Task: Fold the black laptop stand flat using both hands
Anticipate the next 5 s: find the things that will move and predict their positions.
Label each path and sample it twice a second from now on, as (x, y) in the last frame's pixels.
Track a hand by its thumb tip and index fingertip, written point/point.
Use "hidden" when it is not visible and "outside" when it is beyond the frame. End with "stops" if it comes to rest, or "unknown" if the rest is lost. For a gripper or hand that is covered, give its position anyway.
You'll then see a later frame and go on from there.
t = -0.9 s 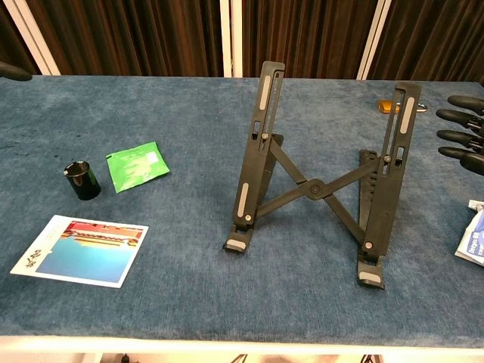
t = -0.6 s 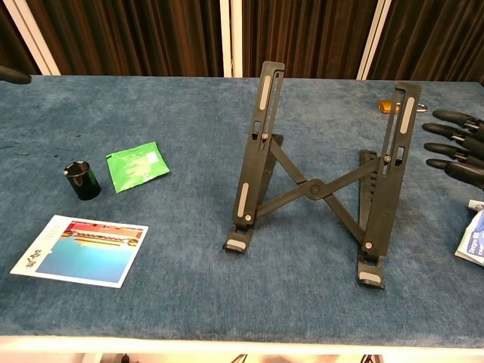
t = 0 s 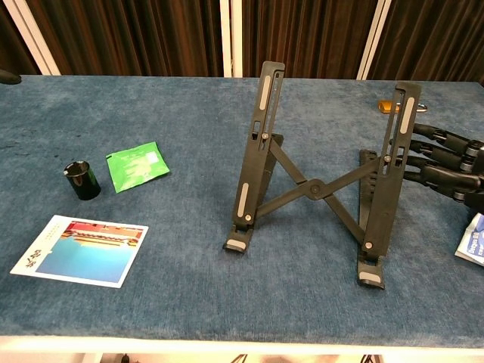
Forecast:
black folding laptop stand: (319, 178) (306, 182) (307, 186) (307, 186) (307, 186) (307, 186) (307, 186) (304, 188) (293, 195) (289, 214) (288, 216)
left robot hand: (0, 150)/(20, 80) (0, 150)/(21, 79) (0, 151)/(29, 80) (0, 159)/(36, 83) (66, 186)/(106, 100) (167, 192)/(201, 117) (231, 200)/(257, 133) (237, 199)/(261, 134) (226, 200)/(252, 132) (177, 190)/(210, 118) (154, 187)/(192, 111)
right robot hand: (422, 172)/(408, 127) (379, 178)/(353, 142) (425, 160)/(362, 156) (467, 156)/(435, 109) (482, 152)/(452, 95) (446, 163)/(407, 117) (442, 166)/(400, 123) (446, 164)/(401, 121) (469, 154)/(427, 112) (482, 161)/(465, 77) (461, 182)/(441, 80)

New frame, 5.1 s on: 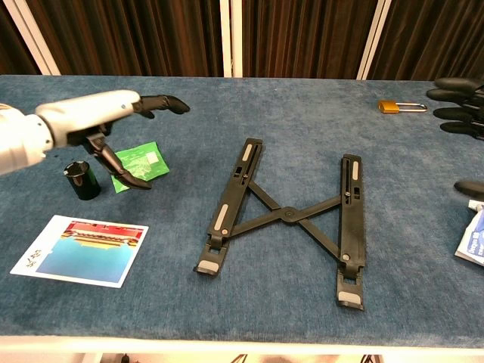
black folding laptop stand: (288, 216) (288, 216) (288, 216) (288, 216) (288, 210) (282, 205) (279, 203) (279, 203) (270, 196) (261, 182) (259, 191)
left robot hand: (150, 187)/(189, 110) (195, 178)/(239, 109) (225, 175)/(265, 111) (231, 175)/(267, 113) (237, 175)/(272, 120) (242, 183)/(277, 123) (205, 153)/(239, 79) (123, 115)/(145, 21) (93, 113)/(109, 15) (82, 112)/(98, 12) (24, 108)/(36, 6)
right robot hand: (455, 186)/(435, 82) (405, 222)/(380, 184) (386, 236)/(378, 207) (372, 237)/(365, 211) (353, 230)/(345, 206) (329, 223)/(322, 200) (327, 227)/(272, 161) (319, 232)/(242, 173) (302, 229)/(225, 184) (272, 203)/(238, 181) (293, 200)/(231, 145)

